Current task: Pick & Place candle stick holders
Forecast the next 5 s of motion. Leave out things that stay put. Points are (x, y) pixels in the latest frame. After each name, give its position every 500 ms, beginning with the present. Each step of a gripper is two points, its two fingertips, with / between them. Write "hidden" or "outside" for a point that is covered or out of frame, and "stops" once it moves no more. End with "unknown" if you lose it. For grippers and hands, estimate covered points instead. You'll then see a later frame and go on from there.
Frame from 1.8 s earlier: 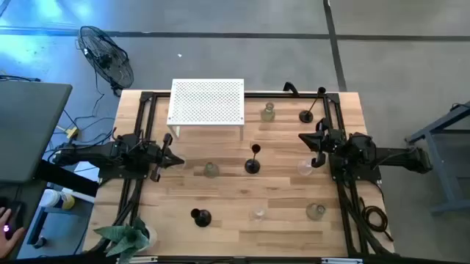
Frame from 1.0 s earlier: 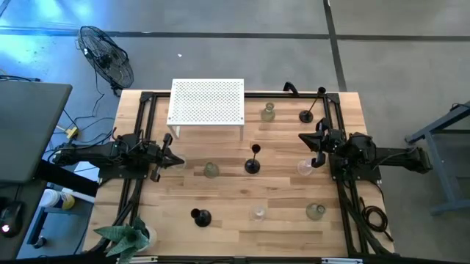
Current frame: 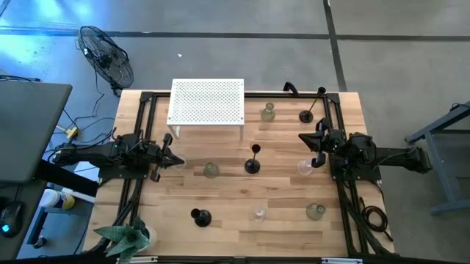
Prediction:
tall black candlestick holder: (311, 107) (311, 107) (311, 107) (311, 107) (311, 107) (311, 107) (305, 102) (289, 93) (249, 79) (236, 73) (233, 73)
robot's right gripper: (298, 135)/(298, 135) (298, 133)/(298, 133) (313, 117)/(316, 116) (315, 108)/(324, 107) (310, 101)/(318, 100) (312, 95)/(315, 94) (309, 91)/(311, 91) (292, 84)/(293, 83) (243, 65)/(245, 64) (231, 62)/(232, 60) (231, 60)/(232, 59)

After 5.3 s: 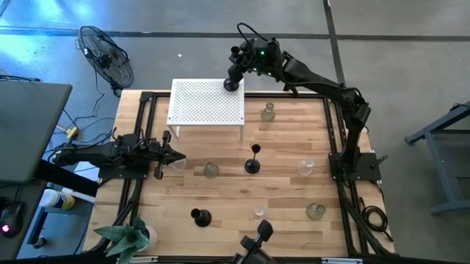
robot's left gripper: (186, 157)/(186, 157) (186, 157)/(186, 157) (186, 157)/(186, 157) (186, 157)/(186, 157) (186, 158)/(186, 158) (186, 158)/(186, 158) (186, 158)/(186, 158) (186, 158)/(186, 158) (192, 154)/(192, 154) (206, 158)/(206, 161) (211, 159)/(210, 173)
robot's right gripper: (231, 57)/(232, 56) (232, 58)/(233, 56) (232, 58)/(234, 56) (231, 56)/(234, 53) (230, 56)/(234, 53) (229, 57)/(235, 51) (228, 49)/(236, 41) (248, 71)/(250, 69) (273, 100)/(273, 100) (275, 116)/(275, 116) (274, 121)/(274, 121)

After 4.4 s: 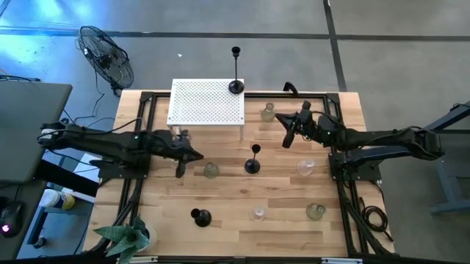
green glass candlestick holder: (211, 170) (211, 170) (211, 170) (211, 170) (211, 173) (213, 135) (214, 109) (212, 96) (211, 84) stops
robot's left gripper: (204, 157)/(204, 158) (211, 158)/(210, 171) (212, 156)/(212, 174) (213, 161)/(213, 172) (215, 166)/(214, 174) (214, 129)/(216, 138) (208, 79)/(212, 85) (212, 74)/(217, 80) (211, 73)/(216, 79) stops

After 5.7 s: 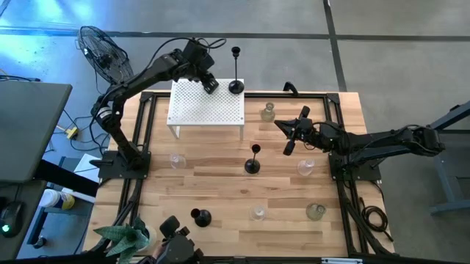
clear glass candlestick holder: (178, 161) (178, 161) (178, 161) (178, 161) (178, 161) hidden (178, 161) (178, 162) (180, 158) (185, 130) (187, 108)
robot's left gripper: (208, 73)/(212, 78) (206, 73)/(213, 80) (203, 63)/(210, 72) (198, 119)/(198, 122) (175, 165)/(175, 165) (171, 153)/(176, 163) (170, 149)/(177, 162) (173, 153)/(178, 162) (177, 160)/(179, 167) (177, 131)/(181, 139) (179, 90)/(184, 96)

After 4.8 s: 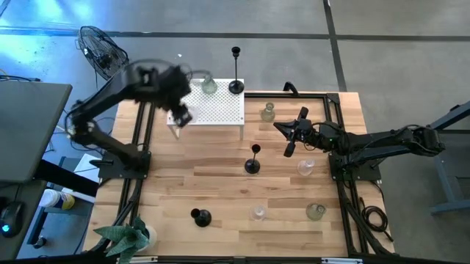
clear glass candlestick holder: (189, 113) (185, 100) (182, 87) (181, 81) stops
robot's left gripper: (181, 103)/(186, 110) (174, 80)/(180, 86) (177, 75)/(183, 80) (180, 77)/(185, 82) (180, 75)/(185, 80) (179, 74)/(186, 81) (174, 61)/(181, 68) (200, 96)/(200, 97) (208, 141)/(208, 142) (205, 152)/(205, 153) (205, 153)/(205, 154)
robot's right gripper: (273, 123)/(273, 123) (273, 124)/(273, 124) (273, 124)/(273, 124) (273, 124)/(273, 124) (273, 124)/(273, 124) (273, 124)/(273, 124) (273, 124)/(273, 124) (271, 131)/(271, 131) (277, 154)/(277, 154) (282, 164)/(282, 164) (277, 197)/(278, 192)

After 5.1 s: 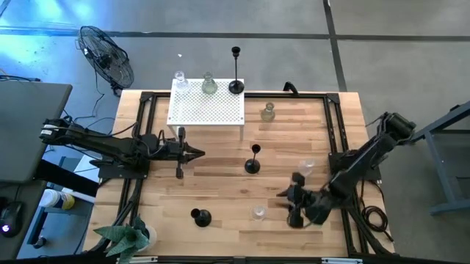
clear glass candlestick holder: (258, 213) (258, 213) (258, 213) (238, 196) (228, 190) stops
robot's left gripper: (205, 153)/(205, 154) (205, 153)/(205, 154) (205, 153)/(205, 154) (205, 153)/(205, 154) (205, 153)/(205, 154) (205, 155)/(205, 156) (207, 163)/(207, 164) (222, 174)/(222, 185) (227, 175)/(226, 191) (230, 176)/(230, 189) (230, 179)/(230, 190)
robot's right gripper: (275, 204)/(276, 197) (258, 218)/(260, 203) (250, 217)/(251, 209) (230, 202)/(232, 194) (221, 190)/(223, 182) (220, 193)/(223, 178) (238, 203)/(238, 202) (252, 197)/(252, 197) stops

